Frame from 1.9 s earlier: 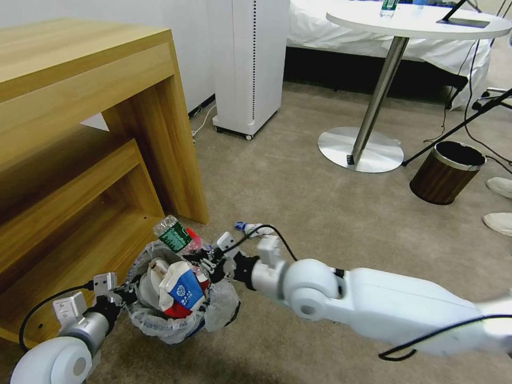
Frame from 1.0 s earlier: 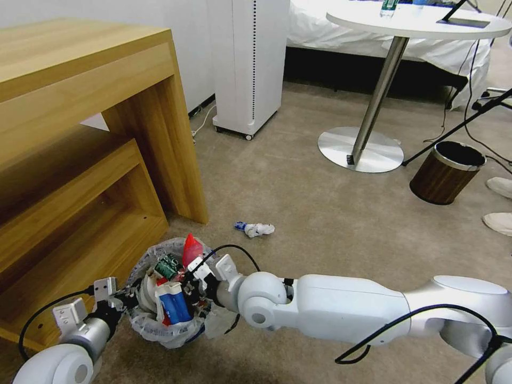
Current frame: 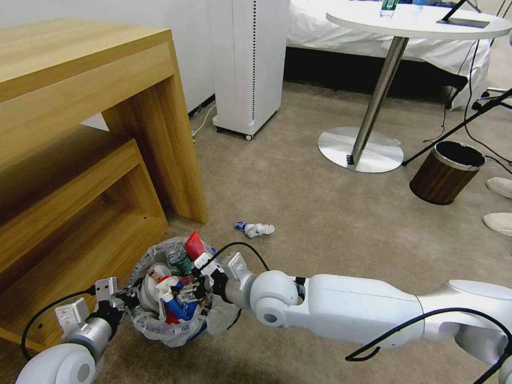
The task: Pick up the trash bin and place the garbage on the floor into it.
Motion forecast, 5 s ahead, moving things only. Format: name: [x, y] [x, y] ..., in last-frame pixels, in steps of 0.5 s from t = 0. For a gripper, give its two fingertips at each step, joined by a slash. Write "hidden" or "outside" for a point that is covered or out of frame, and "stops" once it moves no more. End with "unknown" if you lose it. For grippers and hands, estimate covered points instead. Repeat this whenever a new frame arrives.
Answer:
clear plastic bottle with green label: [180, 263] [186, 269] [191, 280] [192, 287] [196, 286] [193, 286] [186, 286] [187, 289] [193, 296] [195, 296] [191, 295]
red plastic bag: [195, 250] [194, 253] [196, 249] [194, 242] [196, 240] [192, 244] [185, 244] [188, 245] [197, 250] [200, 251] [196, 250]
robot's left gripper: [141, 281]/[141, 281] [141, 282]/[142, 282] [141, 280]/[141, 280] [137, 282]/[137, 282] [141, 279]/[141, 278] [140, 280]/[140, 280] [128, 285]/[128, 285] [128, 282]/[128, 282] [137, 283]/[137, 283] [140, 284]/[140, 284] [135, 283]/[135, 283]
robot's right gripper: [193, 265]/[169, 288] [194, 258]/[168, 285] [193, 243]/[167, 270] [219, 201]/[192, 220] [196, 221]/[168, 243] [162, 211]/[132, 238] [236, 139]/[205, 154] [363, 149]/[331, 148] [402, 188]/[367, 184] [406, 210]/[370, 205] [410, 210]/[373, 206]

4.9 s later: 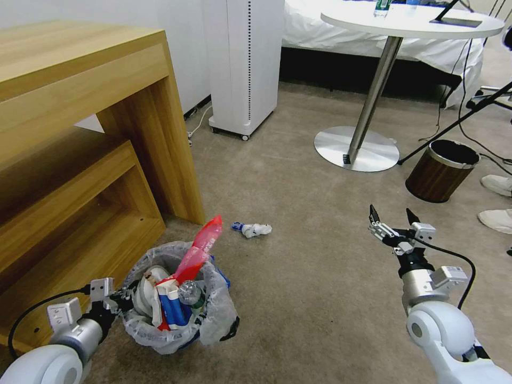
trash bin with plastic liner: [178, 298] [170, 297] [171, 297] [172, 295] [173, 296] [171, 298] [172, 297] [175, 295] [179, 292] [182, 289] [182, 288]
clear plastic bottle with green label: [192, 295] [185, 293] [184, 292] [186, 290] [186, 291] [186, 292] [186, 292] [189, 289] [193, 287] [196, 285] [196, 284]
crumpled white and blue wrapper: [252, 230] [252, 230] [251, 240] [252, 259] [252, 273] stops
red plastic bag: [198, 250] [188, 249] [188, 248] [189, 246] [189, 247] [187, 248] [187, 248] [189, 245] [192, 242] [195, 239] [195, 238]
blue, white and red paper bag: [171, 304] [163, 303] [164, 303] [165, 301] [165, 301] [164, 304] [165, 303] [168, 300] [173, 298] [176, 296] [176, 294]
robot's right gripper: [409, 210]/[373, 206] [409, 211]/[372, 208] [404, 211]/[368, 208] [399, 210]/[363, 208] [392, 212]/[357, 211] [365, 213]/[333, 214] [316, 225]/[289, 228] [292, 242]/[268, 251] [291, 260]/[270, 273] [276, 259]/[260, 277] [260, 268]/[248, 285]

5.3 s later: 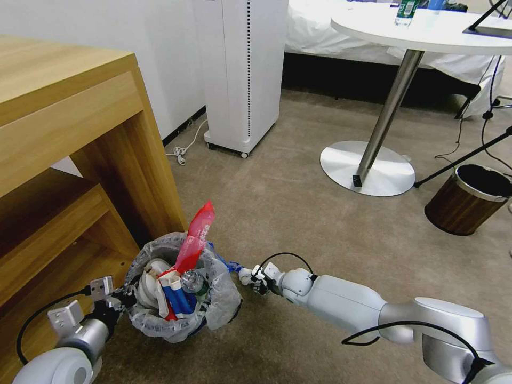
trash bin with plastic liner: [182, 287] [183, 289] [184, 291] [186, 289] [186, 289] [186, 288] [186, 291] [186, 294] [186, 294] [185, 295] [180, 298]
clear plastic bottle with green label: [196, 283] [197, 285] [198, 285] [200, 284] [200, 284] [201, 289] [203, 301] [204, 304] [203, 303] [202, 301] [195, 304]
crumpled white and blue wrapper: [249, 274] [254, 238] [247, 209] [200, 210] [174, 234] [166, 254] [164, 267] [166, 269] [166, 268] [166, 268] [164, 274]
red plastic bag: [194, 238] [196, 240] [197, 242] [198, 240] [198, 235] [197, 233] [192, 239] [187, 246] [184, 249] [181, 251] [178, 256]
blue, white and red paper bag: [176, 294] [177, 295] [179, 296] [180, 295] [179, 295] [180, 296] [179, 301] [178, 304] [178, 304] [178, 305] [172, 309]
robot's right gripper: [256, 275]/[249, 285] [264, 264]/[264, 264] [259, 214]/[259, 214] [217, 217]/[217, 218] [193, 243]/[193, 243] [183, 264]/[183, 265] [185, 276]/[185, 276] [183, 279]/[181, 281] [192, 264]/[178, 286] [186, 242]/[164, 278] [201, 160]/[172, 196]

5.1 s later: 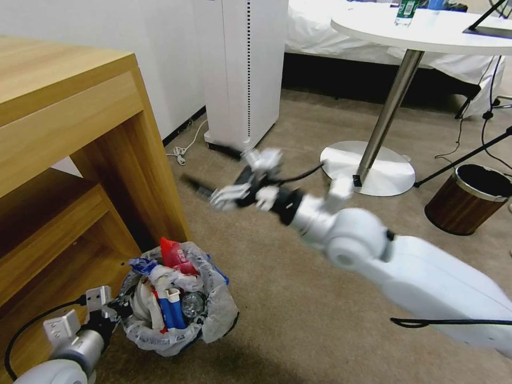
trash bin with plastic liner: [178, 298] [174, 308] [169, 313] [168, 317] [169, 319] [166, 320] stops
clear plastic bottle with green label: [194, 305] [190, 310] [183, 310] [183, 314] [185, 315] [182, 319] stops
crumpled white and blue wrapper: [164, 275] [161, 280] [157, 284] [157, 289] [158, 291] stops
red plastic bag: [177, 258] [173, 262] [166, 266] [166, 269] [164, 272] stops
blue, white and red paper bag: [170, 310] [165, 316] [161, 318] [161, 322] [163, 323] stops
robot's left gripper: [134, 288]/[134, 288] [128, 295]/[129, 295] [125, 304]/[125, 304] [126, 309]/[127, 309] [127, 315]/[127, 315] [118, 314]/[131, 309] [93, 299]/[128, 292] [87, 273]/[131, 269] [94, 266]/[138, 264] [100, 272]/[142, 272] [89, 264]/[131, 261]
robot's right gripper: [216, 144]/[186, 177] [359, 78]/[321, 97] [418, 93]/[377, 106] [416, 102]/[376, 113] [410, 108]/[372, 118] [402, 116]/[365, 127] [399, 120]/[361, 131] [425, 136]/[385, 140] [461, 185]/[417, 178] [419, 225]/[382, 215] [404, 227]/[370, 217]

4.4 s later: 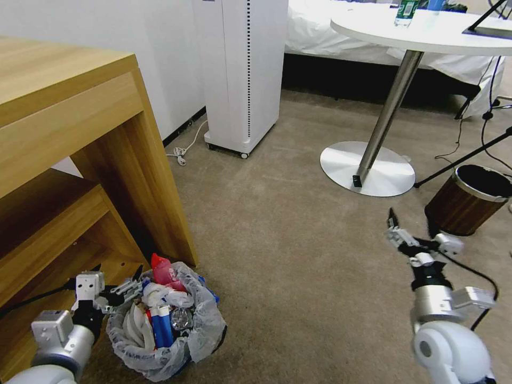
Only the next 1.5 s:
robot's left gripper: [99, 269]/[142, 268] [93, 267]/[135, 265] [89, 260]/[129, 255] [92, 262]/[132, 257]
robot's right gripper: [433, 218]/[395, 208] [404, 227]/[370, 218] stops

